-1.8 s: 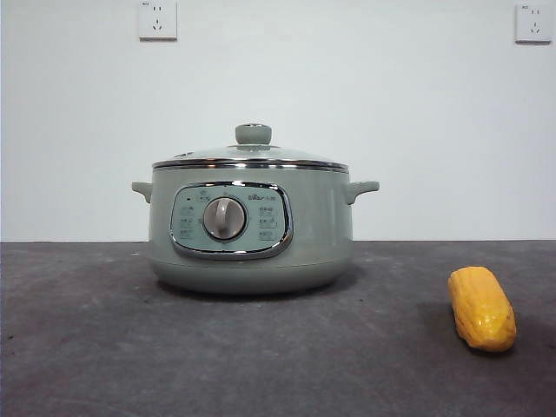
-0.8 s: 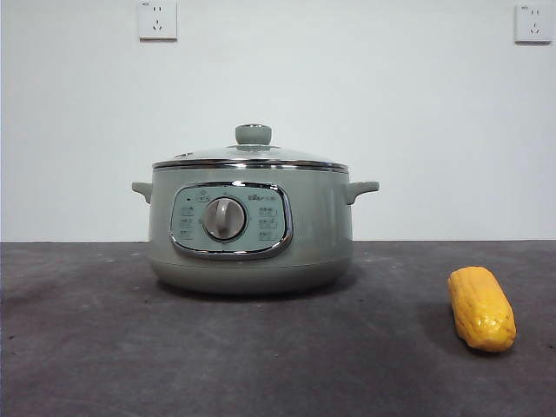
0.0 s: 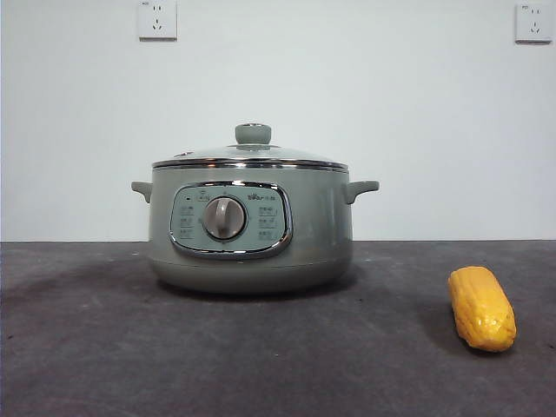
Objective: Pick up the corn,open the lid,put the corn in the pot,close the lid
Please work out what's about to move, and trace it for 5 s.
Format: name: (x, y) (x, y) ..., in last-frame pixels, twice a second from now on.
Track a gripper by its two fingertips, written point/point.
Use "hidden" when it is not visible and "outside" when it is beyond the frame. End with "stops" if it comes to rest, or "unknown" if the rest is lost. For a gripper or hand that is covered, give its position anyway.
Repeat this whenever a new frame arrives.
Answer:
yellow corn cob: (482, 309) (482, 309) (485, 310) (496, 286) (515, 169) (515, 89) (473, 81) (454, 79) (443, 79) (385, 68) (300, 98)
glass pot lid with knob: (251, 153) (251, 153) (251, 153) (251, 153) (251, 153) (251, 153) (251, 153) (251, 153) (251, 135) (208, 121) (118, 128)
left gripper: outside (67, 22)/(70, 16) (95, 15)/(100, 10) outside (165, 60)/(185, 47) (215, 112)/(259, 95) (234, 145)/(282, 137) (239, 144)/(274, 140) (238, 123)/(271, 119) (198, 105)/(230, 104) (110, 112)/(142, 113)
right gripper: outside (428, 239)/(543, 283) (432, 297)/(536, 323) (461, 284)/(518, 279) (474, 176)/(530, 159) (470, 97)/(525, 77) (425, 87)/(485, 69) (407, 83)/(470, 67) (399, 81)/(460, 66) (353, 66)/(406, 58) (279, 93)/(317, 96)

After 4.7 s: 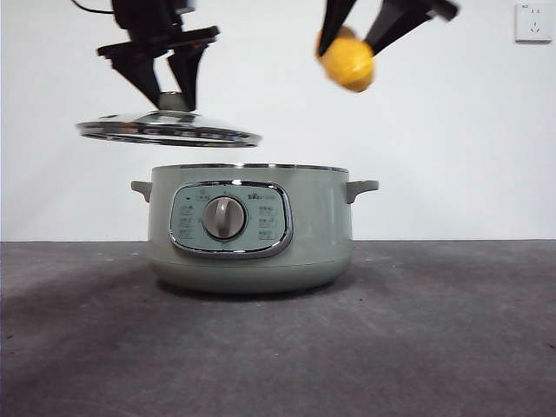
yellow corn cob: (345, 60) (275, 118) hidden hidden hidden hidden hidden hidden hidden hidden hidden
glass pot lid with knob: (169, 125) (84, 129) (60, 129) (66, 128) (97, 128) (188, 125) (233, 121) (249, 132) (249, 147) (251, 152) (253, 153)
left gripper: (162, 109)/(193, 110) (77, 114)/(109, 115) (53, 114)/(86, 115) (60, 113)/(92, 114) (89, 113)/(122, 112) (177, 108)/(210, 107) (219, 105)/(254, 102) (236, 117)/(271, 113) (236, 136)/(271, 134) (238, 143)/(273, 140) (240, 144)/(275, 142)
right gripper: (320, 56)/(367, 54) (255, 129)/(289, 133) (244, 195)/(283, 200) (232, 191)/(292, 201) (262, 123)/(294, 127) outside outside outside outside outside outside

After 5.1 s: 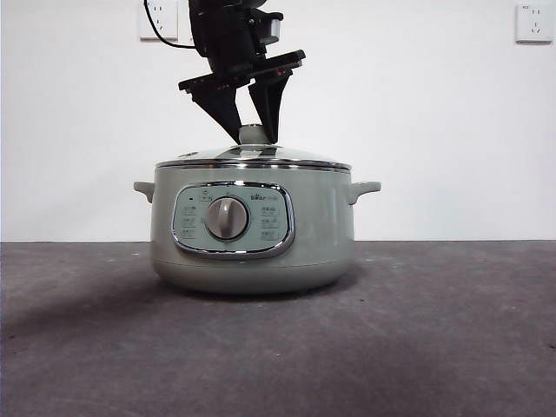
left gripper: (241, 144)/(275, 142) (236, 144)/(295, 141) outside outside outside outside outside outside outside outside outside

